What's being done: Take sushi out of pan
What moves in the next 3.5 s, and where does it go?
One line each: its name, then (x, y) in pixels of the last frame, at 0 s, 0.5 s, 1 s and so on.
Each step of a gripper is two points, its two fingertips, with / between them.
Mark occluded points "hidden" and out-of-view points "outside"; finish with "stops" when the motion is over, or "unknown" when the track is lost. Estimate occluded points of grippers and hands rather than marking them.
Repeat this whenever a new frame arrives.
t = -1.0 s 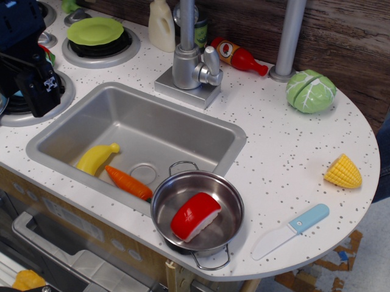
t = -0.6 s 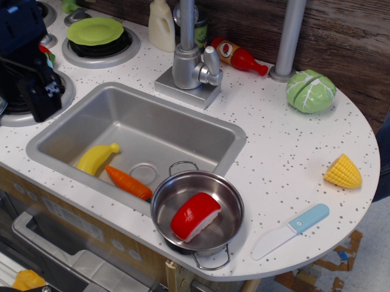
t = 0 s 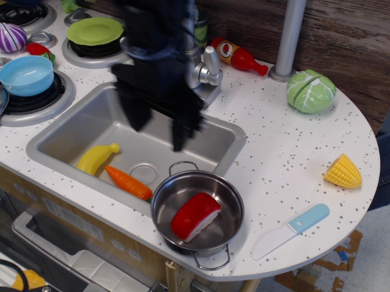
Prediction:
red and white sushi: (196, 217) (196, 217) (196, 217) (193, 216) (192, 205) (198, 190) (222, 172) (247, 153)
black gripper: (137, 130)/(177, 150) (178, 162)/(217, 185) (180, 183)/(217, 209) (174, 202)/(208, 229) (175, 197)/(206, 221) (181, 183)/(211, 206) (205, 164)/(235, 185) (230, 144)/(258, 164)

